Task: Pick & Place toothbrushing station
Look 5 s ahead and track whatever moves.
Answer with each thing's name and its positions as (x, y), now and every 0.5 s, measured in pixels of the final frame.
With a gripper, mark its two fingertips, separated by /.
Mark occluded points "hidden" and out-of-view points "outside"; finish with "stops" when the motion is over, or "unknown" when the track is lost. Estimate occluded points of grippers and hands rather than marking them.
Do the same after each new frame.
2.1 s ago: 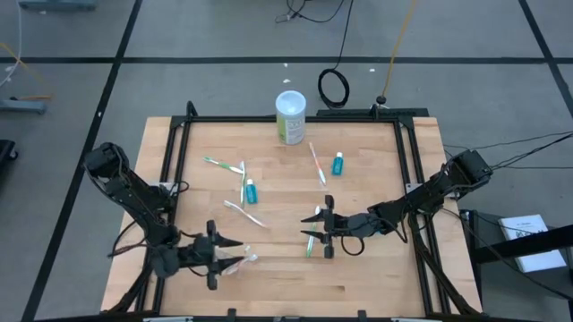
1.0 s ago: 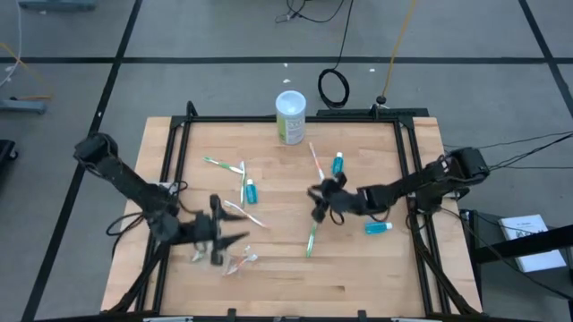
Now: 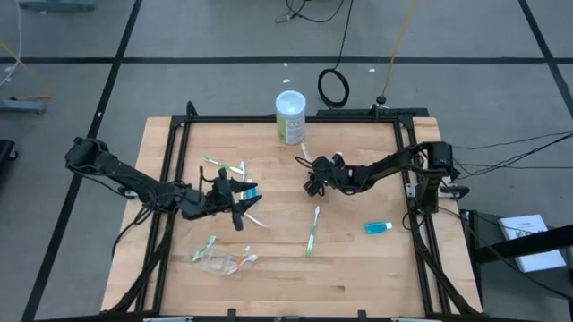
orange and white toothbrush: (312, 164) (304, 175) (296, 186) (312, 200) (309, 213) (299, 221) (297, 227) (301, 221) stops
robot's left gripper: (258, 184)/(262, 195) (258, 184)/(262, 195) (259, 186)/(263, 198) (263, 189)/(266, 201) (281, 208)/(280, 221) (300, 211)/(299, 225) (296, 220)/(293, 235) (295, 215)/(292, 230) (295, 214)/(292, 230) (296, 209)/(294, 224) (295, 214)/(295, 219)
robot's right gripper: (319, 177)/(323, 173) (316, 177)/(316, 177) (305, 192)/(305, 191) (320, 208)/(320, 207) (316, 220)/(316, 219) (306, 226)/(306, 225) (305, 231)/(305, 230) (306, 223)/(306, 222) stops

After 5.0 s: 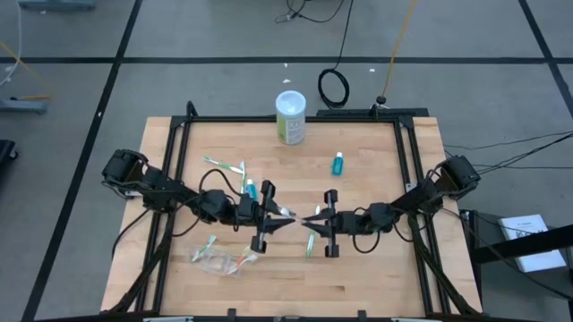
orange and white toothbrush: (297, 220) (295, 221) (268, 236) (242, 244) (222, 251) (225, 256) (227, 259) (228, 261) (229, 263) stops
robot's left gripper: (295, 214)/(295, 219) (297, 215)/(296, 216) (274, 234)/(274, 235) (232, 250)/(232, 252) (227, 243)/(227, 244) (231, 249)/(231, 250) (233, 253)/(233, 254) (235, 255)/(235, 256) (236, 250)/(238, 259) (234, 247)/(238, 263) (235, 244)/(239, 260)

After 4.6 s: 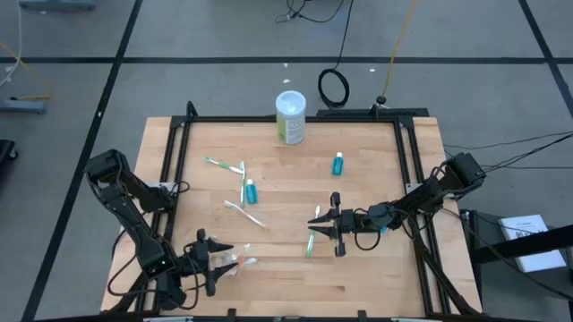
pink and white toothbrush: (245, 214) (245, 214) (245, 214) (245, 214) (245, 214) (248, 216) (248, 216) (248, 216) (249, 217) (250, 218) (252, 224)
robot's left gripper: (234, 247)/(238, 264) (234, 242)/(238, 259) (223, 212)/(230, 229) (239, 197)/(247, 212) stops
robot's right gripper: (308, 227)/(308, 223) (308, 227)/(308, 223) (302, 229)/(302, 225) (268, 227)/(269, 220) (262, 229)/(265, 218) (263, 231)/(265, 220) (258, 229)/(260, 218) (260, 233)/(262, 222) (262, 234)/(264, 224) (264, 230)/(264, 226) (265, 227)/(266, 225)

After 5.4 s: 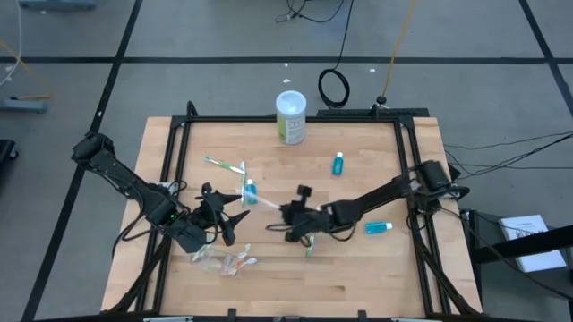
pink and white toothbrush: (262, 200) (284, 180) (287, 198) (289, 213) (289, 213) (278, 216) (249, 223) (220, 244) (225, 250) stops
robot's left gripper: (242, 195)/(250, 210) (248, 193)/(257, 208) (282, 203)/(285, 222) (285, 199)/(285, 220) (285, 205)/(285, 214) (285, 206)/(285, 208) (258, 206)/(258, 207) (223, 240)/(222, 242) (233, 252)/(233, 254) (238, 253)/(238, 254) (239, 251)/(239, 252)
robot's right gripper: (281, 207)/(281, 206) (303, 197)/(304, 197) (305, 215)/(305, 214) (308, 223)/(308, 222) (308, 223)/(308, 222) (308, 227)/(308, 225) (305, 232)/(305, 227) stops

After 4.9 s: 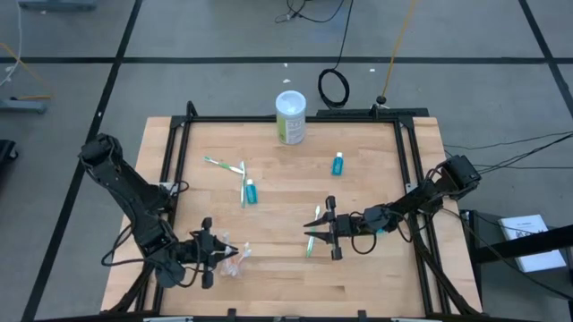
robot's left gripper: (239, 250)/(239, 253) (241, 250)/(241, 252) (243, 250)/(244, 255) (244, 254)/(245, 255) (246, 258)/(246, 262) (247, 258)/(248, 265) (246, 250)/(247, 266) (223, 222)/(225, 237) (207, 207)/(212, 221) (203, 214)/(208, 228) (196, 224)/(202, 237)

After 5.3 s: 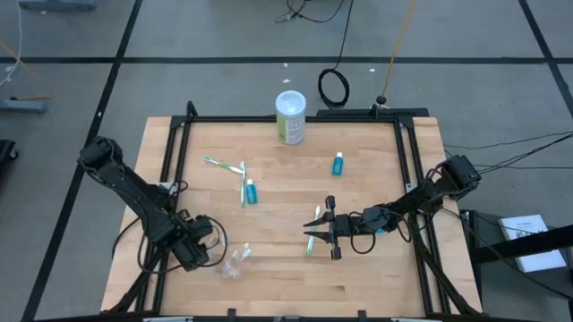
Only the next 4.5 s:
green and white toothbrush: (312, 232) (312, 232) (312, 232) (315, 230) (318, 229) (318, 226) (304, 220) (289, 214) stops
robot's left gripper: (196, 232)/(202, 245) (205, 225)/(210, 238) (217, 194)/(223, 209) (235, 198)/(238, 214) (246, 199)/(248, 215) (247, 198)/(250, 214) (249, 196)/(251, 212) (263, 193)/(266, 209) (283, 199)/(284, 216) (286, 203)/(286, 214)
robot's right gripper: (304, 232)/(303, 226) (304, 233)/(303, 228) (310, 228)/(314, 219) (316, 220)/(322, 214) (313, 222)/(319, 217) (315, 219)/(317, 217) (292, 216)/(292, 216) (275, 210)/(275, 209) stops

